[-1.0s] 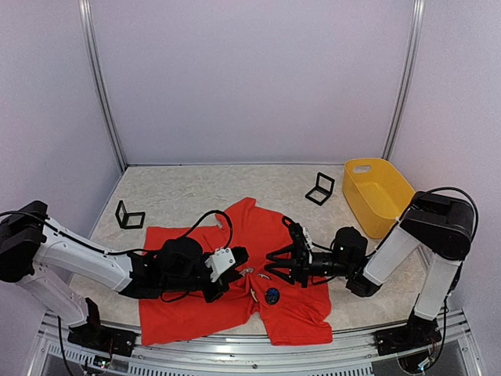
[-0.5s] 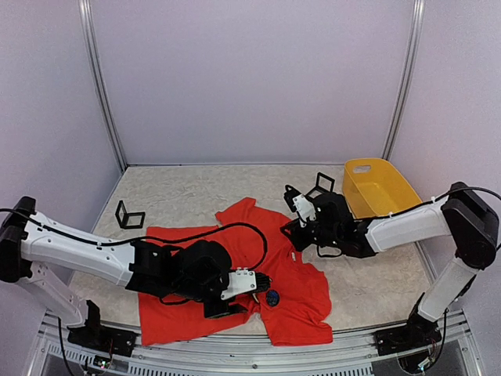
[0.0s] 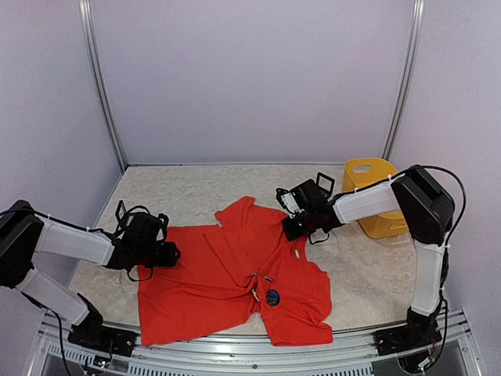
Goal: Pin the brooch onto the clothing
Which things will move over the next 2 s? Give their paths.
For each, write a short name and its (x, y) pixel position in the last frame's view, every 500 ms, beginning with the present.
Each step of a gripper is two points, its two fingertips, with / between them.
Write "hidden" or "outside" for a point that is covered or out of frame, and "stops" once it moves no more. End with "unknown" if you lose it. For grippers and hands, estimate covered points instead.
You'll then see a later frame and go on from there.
red T-shirt: (236, 278) (239, 247) (239, 247) (238, 250) (237, 253)
dark blue round brooch: (272, 297) (276, 270) (276, 270) (275, 274) (275, 278)
yellow round brooch: (254, 295) (254, 271) (254, 271) (254, 275) (254, 279)
teal round brooch: (254, 273) (254, 252) (254, 251) (253, 255) (253, 258)
blue and white round brooch: (268, 279) (271, 252) (271, 252) (271, 256) (271, 259)
robot's left gripper: (168, 254)/(179, 254) (166, 216)/(176, 213) (174, 232)/(187, 230) (163, 282)/(173, 278) (118, 194)/(144, 184)
robot's right gripper: (286, 229)/(286, 229) (297, 197)/(298, 196) (291, 231)/(291, 231) (313, 310)/(313, 310) (352, 166)/(371, 167)

